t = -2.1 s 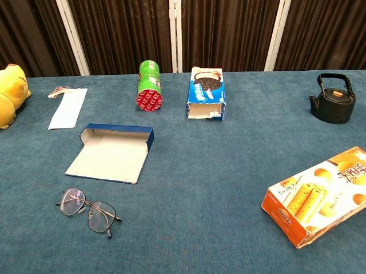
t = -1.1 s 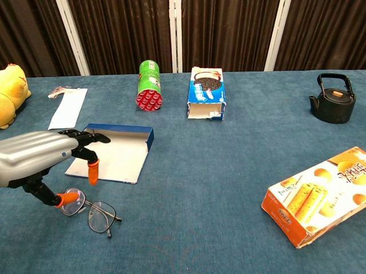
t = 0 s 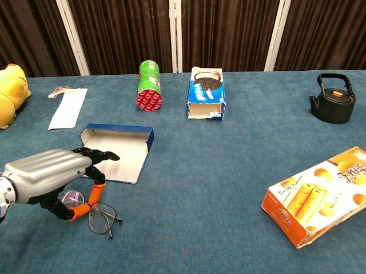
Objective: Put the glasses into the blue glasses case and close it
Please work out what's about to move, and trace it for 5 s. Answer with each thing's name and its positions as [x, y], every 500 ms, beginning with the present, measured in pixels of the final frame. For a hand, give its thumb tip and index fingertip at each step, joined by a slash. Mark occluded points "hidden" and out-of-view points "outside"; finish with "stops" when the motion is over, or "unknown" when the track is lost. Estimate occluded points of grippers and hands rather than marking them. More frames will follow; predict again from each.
thin-framed glasses: [89, 212] [92, 194] [101, 154] [111, 145] [121, 148] [122, 148] [122, 148] [121, 147] [120, 144] [119, 140] [119, 140]
left robot hand: [90, 207]/[92, 205] [91, 189]/[93, 187] [100, 150]/[101, 148] [106, 141]/[115, 122] [113, 145]/[134, 98] [114, 154]/[140, 104] [117, 156]/[145, 106] [119, 148]/[144, 101] [118, 142]/[140, 96] [117, 137]/[137, 90] [104, 145]/[133, 91]

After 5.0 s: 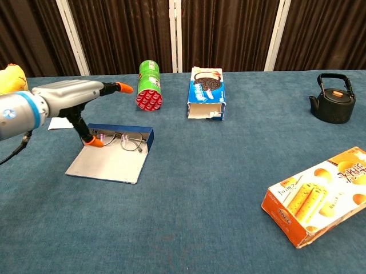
thin-framed glasses: [119, 140] [119, 140] [119, 140] [119, 140] [119, 140] [119, 140] [120, 139] [123, 134] [124, 133] [121, 139] [107, 160]
blue glasses case: [112, 152] [112, 152] [112, 152] [112, 152] [113, 152] [113, 152] [114, 149] [119, 140] [120, 136] [119, 141] [105, 156]
left robot hand: [104, 145]/[133, 91] [85, 169]/[114, 131] [97, 180]/[117, 154] [100, 182]/[119, 156] [102, 182]/[119, 158] [102, 182]/[119, 158] [102, 178]/[118, 157] [105, 162]/[119, 150] [107, 149]/[118, 147] [105, 151]/[113, 150] [90, 148]/[96, 148]

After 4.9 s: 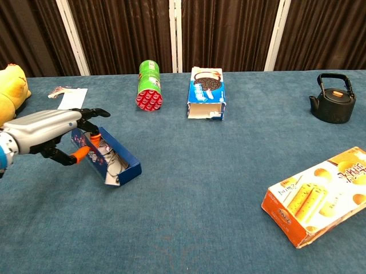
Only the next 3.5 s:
blue glasses case: [106, 155] [104, 158] [110, 158] [110, 160] [110, 160] [109, 161] [106, 164] [106, 164]
left robot hand: [89, 148]/[95, 148] [95, 145]/[101, 146] [109, 144]/[118, 134] [112, 143]/[138, 101] [94, 166]/[132, 117] [97, 174]/[119, 149] [95, 172]/[117, 144] [90, 159]/[128, 107]

